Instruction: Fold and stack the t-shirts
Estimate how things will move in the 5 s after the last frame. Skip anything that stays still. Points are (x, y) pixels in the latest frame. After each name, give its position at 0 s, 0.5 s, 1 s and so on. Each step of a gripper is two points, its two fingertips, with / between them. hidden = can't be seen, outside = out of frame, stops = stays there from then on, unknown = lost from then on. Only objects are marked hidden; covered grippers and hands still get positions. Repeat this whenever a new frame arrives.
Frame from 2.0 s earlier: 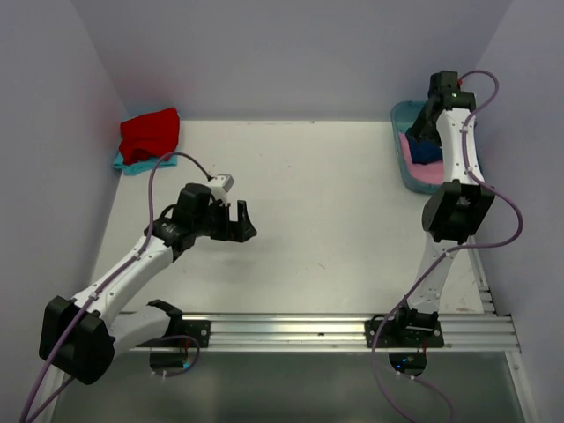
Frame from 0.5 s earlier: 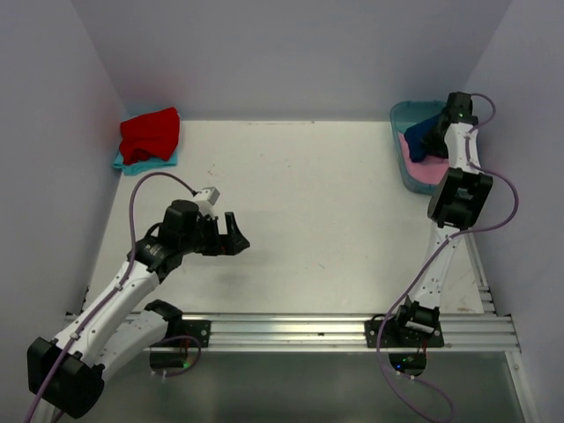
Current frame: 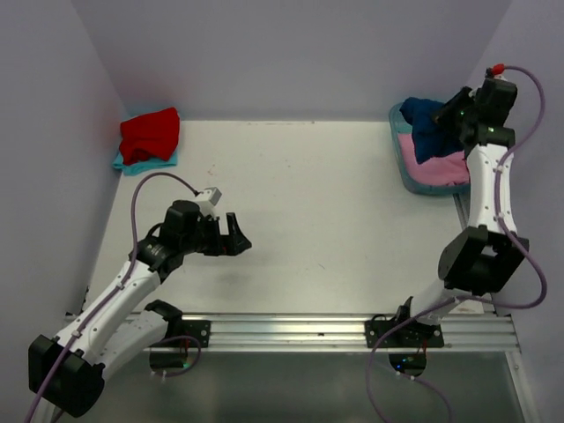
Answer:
navy blue printed t-shirt: (431, 129) (344, 183) (295, 249) (288, 259) (288, 259) (288, 259) (288, 259) (288, 259) (293, 261) (296, 249) (276, 205)
robot's left gripper: (225, 243)/(250, 244) (217, 231)/(244, 232) (227, 222)/(253, 224) (298, 252)/(324, 272) (289, 258)/(310, 274) (304, 255)/(312, 260) (293, 260)/(309, 272) (304, 266)/(313, 272) (307, 263)/(307, 263) (296, 201)/(296, 201) (277, 119)/(277, 119)
robot's right gripper: (433, 115)/(435, 116) (342, 177)/(349, 177) (352, 202)/(385, 204) (362, 206)/(396, 210) (377, 205)/(410, 210) (384, 205)/(411, 211) (384, 205)/(412, 211) (386, 206)/(413, 212) (387, 207)/(414, 212) (375, 214)/(398, 218) (355, 223)/(374, 227)

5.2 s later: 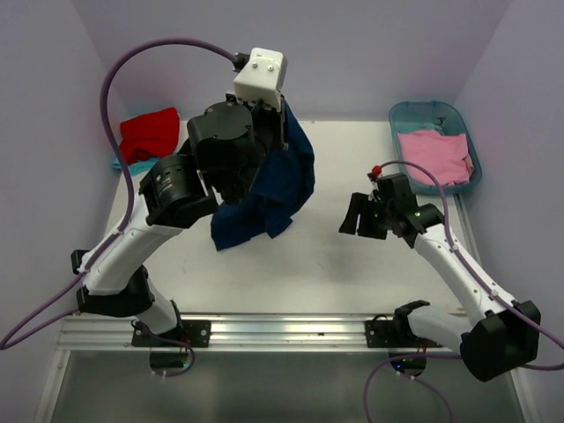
navy blue printed t-shirt: (267, 183) (275, 181) (259, 187) (247, 194) (239, 195) (241, 213) (264, 226) (292, 236) stops
robot's left gripper: (280, 101)/(280, 101) (280, 104)/(280, 104) (252, 112)/(252, 112) (225, 135)/(225, 135) (201, 133)/(201, 133) (193, 158)/(193, 158) (185, 197)/(185, 197) (210, 226)/(243, 224) (287, 253)/(306, 276) (292, 280)/(302, 300) (295, 295)/(301, 312)
robot's right gripper: (341, 229)/(358, 232) (313, 237)/(329, 238) (260, 230)/(275, 228) (258, 220)/(270, 217) (276, 226)/(278, 225) (300, 231)/(300, 231) (342, 202)/(342, 202) (354, 201)/(354, 201) (348, 201)/(348, 201) stops

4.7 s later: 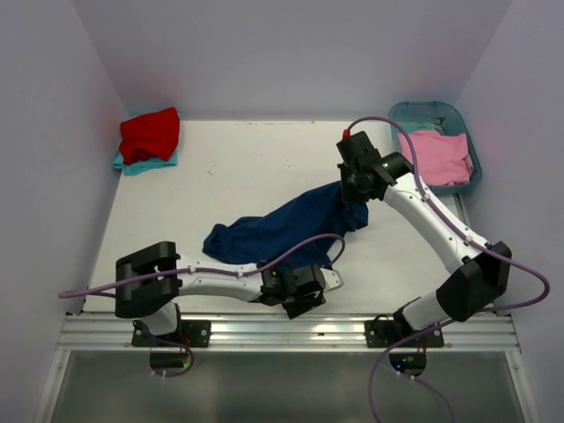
navy blue printed t-shirt: (293, 237) (293, 237) (293, 237) (296, 232) (297, 229) (296, 230) (308, 247) (297, 200) (263, 179) (257, 286) (272, 222)
robot's left gripper: (294, 291)/(301, 308) (295, 294)/(302, 310) (302, 294)/(303, 295) (295, 281)/(295, 281) (244, 194)/(244, 194) (179, 172)/(179, 172) (208, 138)/(208, 138) (203, 101)/(203, 101) (95, 167)/(95, 167) (93, 174)/(93, 174) (110, 154)/(110, 154)
robot's right gripper: (350, 198)/(350, 198) (351, 198)/(351, 198) (350, 198)/(350, 198) (351, 201)/(351, 201) (355, 198)/(355, 198) (378, 183)/(378, 183) (388, 163)/(388, 163) (336, 135)/(336, 135) (369, 179)/(369, 179) (356, 205)/(356, 205) (397, 185)/(397, 185)

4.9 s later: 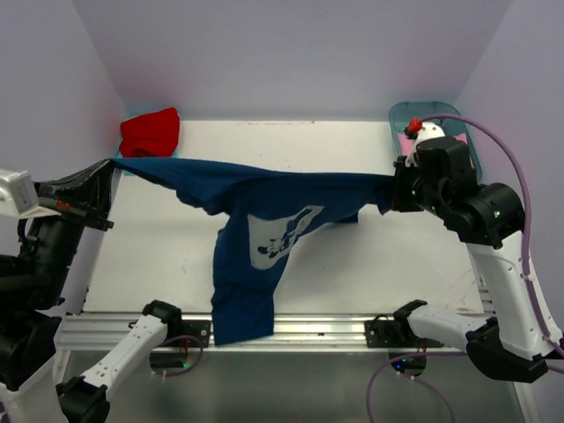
navy blue printed t-shirt: (258, 222) (371, 219) (376, 222) (381, 226) (384, 229) (384, 229) (384, 229) (384, 229) (349, 216) (282, 206) (254, 220)
robot's left gripper: (107, 156)/(107, 156) (67, 152)/(67, 152) (196, 166)/(196, 166) (302, 201)/(306, 204) (326, 210)/(337, 217) (340, 216)/(351, 223) (343, 219)/(354, 225) (345, 216)/(345, 216) (306, 176)/(306, 176) (201, 163)/(201, 163) (190, 183)/(190, 183)
robot's right gripper: (390, 192)/(390, 192) (415, 177)/(415, 177) (389, 190)/(389, 190) (388, 190)/(388, 190) (387, 192)/(387, 192) (387, 192)/(387, 192) (387, 192)/(387, 192) (390, 193)/(390, 193) (387, 194)/(387, 194) (359, 187)/(359, 187) (330, 213)/(330, 213)

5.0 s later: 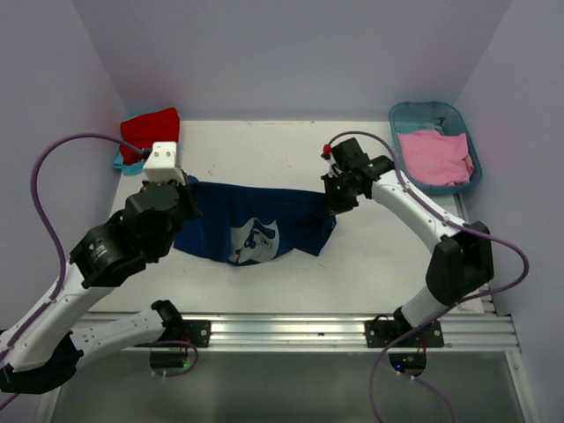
navy blue printed t-shirt: (253, 221) (246, 229) (245, 231) (245, 231) (245, 231) (245, 231) (245, 231) (245, 231) (252, 222) (291, 229) (293, 211)
robot's left gripper: (191, 183)/(192, 183) (188, 183)/(188, 183) (190, 185)/(190, 185) (189, 185)/(189, 185) (187, 185)/(187, 185) (187, 185)/(187, 185) (187, 186)/(187, 186) (186, 186)/(186, 186) (179, 180)/(180, 180) (167, 145)/(167, 145) (230, 122)/(231, 122)
robot's right gripper: (328, 214)/(328, 214) (322, 219)/(334, 218) (306, 226)/(314, 224) (300, 226)/(306, 224) (307, 234)/(313, 232) (308, 237)/(315, 234) (300, 235)/(308, 232) (306, 233)/(306, 233) (334, 183)/(334, 183) (409, 163)/(409, 163) (358, 130)/(358, 130)

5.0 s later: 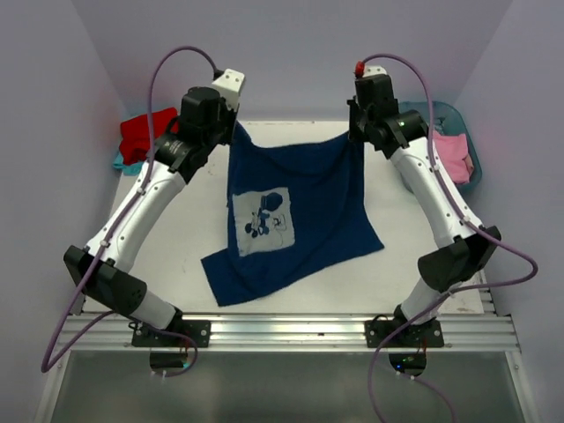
navy blue printed t-shirt: (293, 210) (243, 183) (272, 245) (290, 279) (287, 237) (284, 218) (284, 218) (283, 217) (279, 209) (271, 205) (271, 202)
robot's left gripper: (229, 122)/(229, 122) (108, 198)/(109, 198) (168, 128)/(168, 128) (222, 186)/(222, 186) (229, 146)/(229, 146) (203, 123)/(232, 127) (224, 168)/(224, 168) (222, 193)/(222, 193) (215, 174)/(215, 174) (204, 173)/(204, 173) (203, 175)/(203, 175)
robot's right gripper: (358, 129)/(358, 129) (411, 179)/(411, 179) (382, 154)/(382, 154) (359, 193)/(359, 193) (374, 159)/(374, 159) (374, 149)/(398, 153) (368, 167)/(368, 167) (356, 193)/(356, 193) (362, 178)/(362, 178) (360, 175)/(360, 175) (363, 163)/(363, 163)

